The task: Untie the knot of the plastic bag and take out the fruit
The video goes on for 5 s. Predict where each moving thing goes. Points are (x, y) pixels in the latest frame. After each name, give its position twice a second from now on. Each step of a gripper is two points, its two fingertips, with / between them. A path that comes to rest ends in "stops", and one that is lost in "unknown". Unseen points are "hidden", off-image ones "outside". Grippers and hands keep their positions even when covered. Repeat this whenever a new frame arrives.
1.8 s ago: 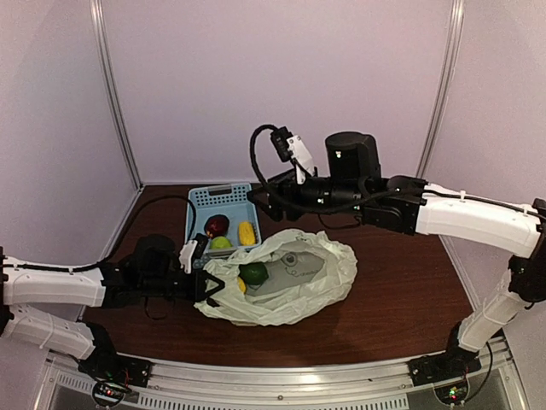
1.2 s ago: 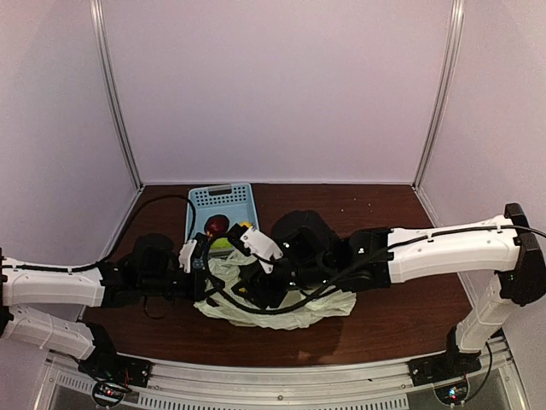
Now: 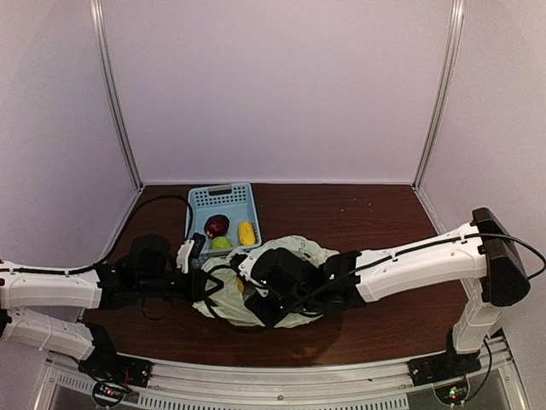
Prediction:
robot's right gripper: (247, 305)/(261, 290) (272, 307)/(283, 294) (261, 279)/(274, 269) (245, 276)/(263, 262) (234, 276)/(258, 257) (233, 271)/(252, 258) (238, 270)/(253, 259) (247, 274)/(263, 261) (238, 258)/(256, 243) (217, 211)/(239, 199) (224, 217)/(243, 208)

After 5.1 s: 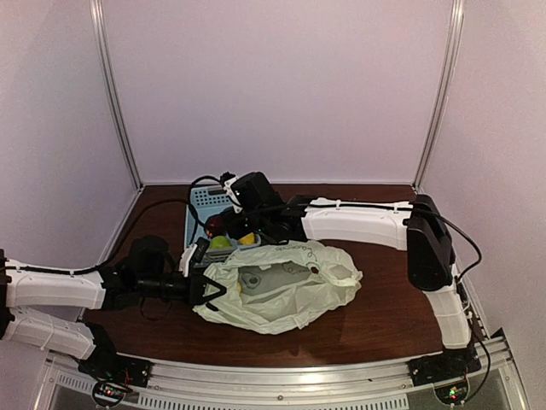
pale green plastic bag: (279, 285) (279, 286) (280, 286) (280, 287) (280, 285) (278, 285) (276, 285) (272, 281) (268, 280) (265, 281) (262, 284)
robot's right gripper: (225, 219)/(243, 210) (223, 223)/(240, 215) (221, 222)/(246, 212) (219, 221)/(246, 210) (237, 175)/(268, 166) (236, 260)/(256, 240) (239, 288)/(254, 275) (251, 290)/(265, 279) (232, 297)/(249, 282) (224, 305)/(241, 286) (217, 301)/(232, 285)

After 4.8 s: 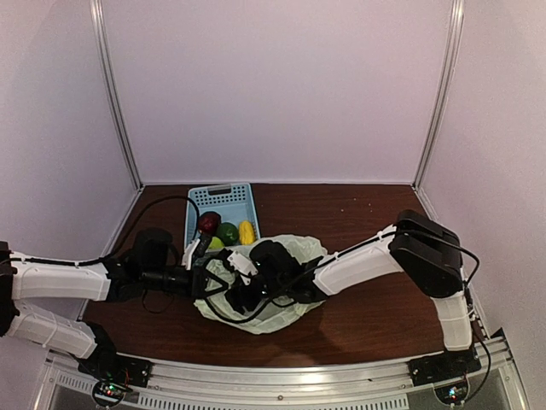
robot's left gripper: (227, 285)/(227, 285) (207, 282)/(222, 283) (177, 271)/(198, 269) (188, 294)/(201, 290) (198, 291)/(210, 286) (205, 292)/(211, 290) (210, 294)/(210, 294) stops
robot's right gripper: (218, 302)/(234, 284) (221, 302)/(235, 287) (224, 299)/(239, 285) (225, 299)/(240, 285) (225, 297)/(240, 284) (224, 296)/(240, 282) (228, 294)/(246, 280) (236, 283)/(255, 269) (228, 282)/(246, 268) (222, 280)/(234, 271) (228, 279)/(237, 272)

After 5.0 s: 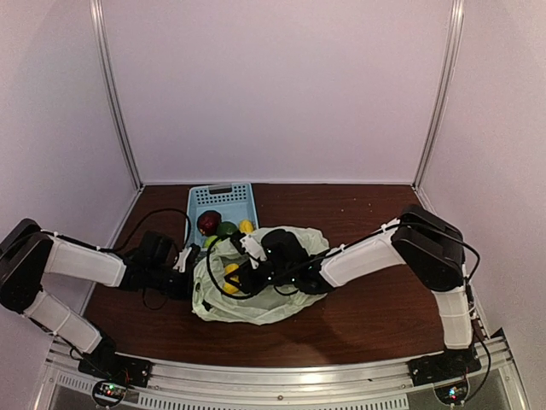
pale green plastic bag: (259, 277) (264, 279) (263, 284) (264, 287) (270, 291) (275, 293) (275, 294) (275, 298) (273, 301) (275, 298) (270, 294)
yellow pear: (234, 278) (243, 279) (225, 272) (218, 268) (248, 276) (267, 282) (267, 282) (265, 282) (265, 278) (263, 261) (255, 238)
robot's left gripper: (211, 291)/(211, 291) (207, 287)/(207, 287) (207, 287)/(207, 287) (196, 283)/(204, 283) (158, 261)/(183, 258) (149, 232)/(174, 229) (155, 233)/(178, 234) (148, 218)/(174, 220) (145, 216)/(170, 216) (140, 211)/(165, 210) (144, 208)/(168, 209)
robot's right gripper: (227, 279)/(236, 272) (242, 280)/(252, 272) (232, 285)/(242, 274) (219, 265)/(230, 254) (240, 212)/(256, 204) (238, 217)/(257, 208) (251, 259)/(275, 244) (258, 283)/(282, 267) (259, 293)/(281, 279) (259, 278)/(279, 265) (252, 253)/(273, 241)

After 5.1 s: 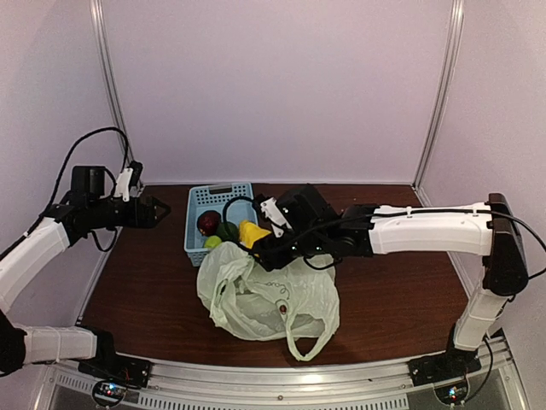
yellow pear: (254, 236) (255, 245) (261, 246) (266, 248) (281, 239) (279, 229) (251, 201) (234, 208) (235, 210) (228, 209) (218, 207)
robot's left gripper: (147, 208)/(170, 209) (205, 244)/(217, 254) (226, 271)/(230, 273) (222, 274)/(222, 274) (217, 277)/(217, 277) (208, 267)/(224, 274) (159, 216)/(180, 215) (136, 212)/(163, 214) (132, 209)/(159, 212) (131, 208)/(159, 211) (128, 206)/(156, 209)
robot's right gripper: (252, 254)/(273, 242) (251, 262)/(272, 249) (251, 262)/(271, 250) (261, 263)/(281, 253) (274, 252)/(294, 245) (274, 243)/(294, 238) (241, 213)/(262, 207) (227, 217)/(248, 210) (232, 220)/(254, 214) (228, 217)/(256, 212) (237, 214)/(266, 208)

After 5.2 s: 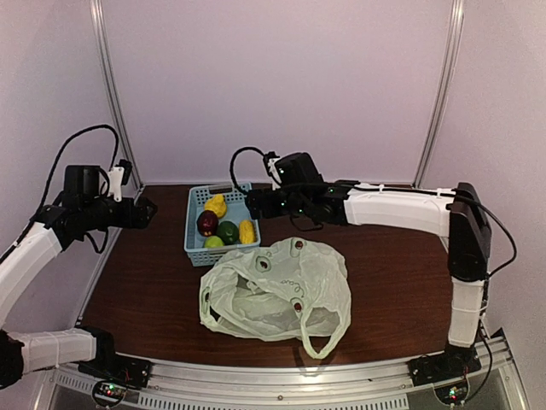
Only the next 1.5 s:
robot's left gripper: (128, 206)/(156, 208) (105, 208)/(132, 203) (99, 204)/(126, 201) (98, 209)/(125, 207)
robot's right gripper: (248, 201)/(279, 197) (341, 212)/(372, 214) (404, 200)/(434, 205) (418, 201)/(450, 204)

